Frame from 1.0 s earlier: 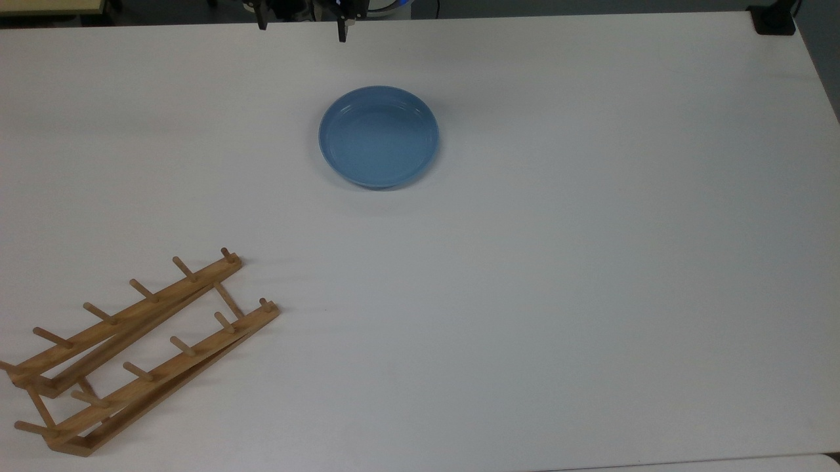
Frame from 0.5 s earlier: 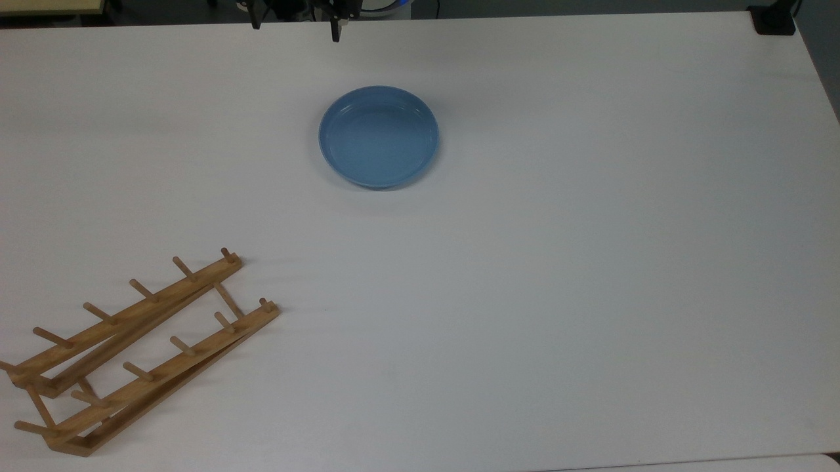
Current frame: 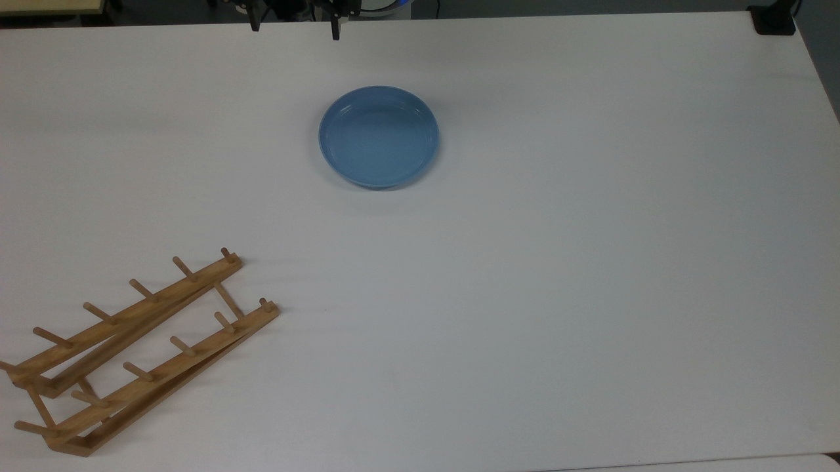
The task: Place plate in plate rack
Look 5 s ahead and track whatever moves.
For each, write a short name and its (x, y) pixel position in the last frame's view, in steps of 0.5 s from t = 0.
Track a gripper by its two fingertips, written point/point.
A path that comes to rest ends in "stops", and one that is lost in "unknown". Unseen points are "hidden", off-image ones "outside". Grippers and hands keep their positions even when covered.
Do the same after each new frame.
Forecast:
blue plate: (379, 138) (379, 138) (379, 138) (379, 138) (379, 138) (376, 139) (362, 141) (282, 151) (171, 198) (80, 231) (67, 264)
black two-finger gripper: (255, 30)/(336, 39) (267, 70)/(341, 55) (286, 121)/(345, 94) (298, 151)/(350, 121) (307, 158)/(346, 134) (318, 153)/(332, 143) (301, 154)/(308, 150) (200, 148)/(211, 145) (79, 166)/(91, 167) (1, 173)/(11, 176) (1, 199)/(6, 203)

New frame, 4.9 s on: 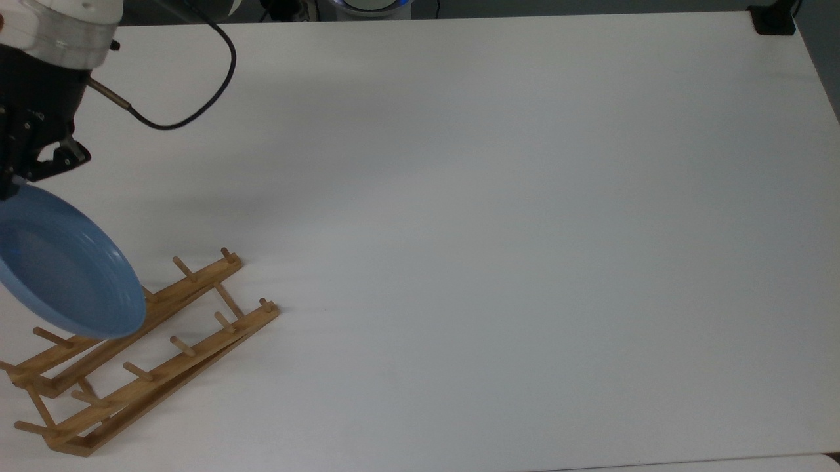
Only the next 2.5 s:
blue plate: (66, 261) (80, 287) (88, 304) (105, 307) (113, 310) (114, 311)
black two-finger gripper: (0, 195)/(4, 199) (10, 225)/(19, 230) (15, 243)/(26, 249) (25, 254)/(39, 261) (13, 240)/(87, 277) (75, 237)/(153, 282)

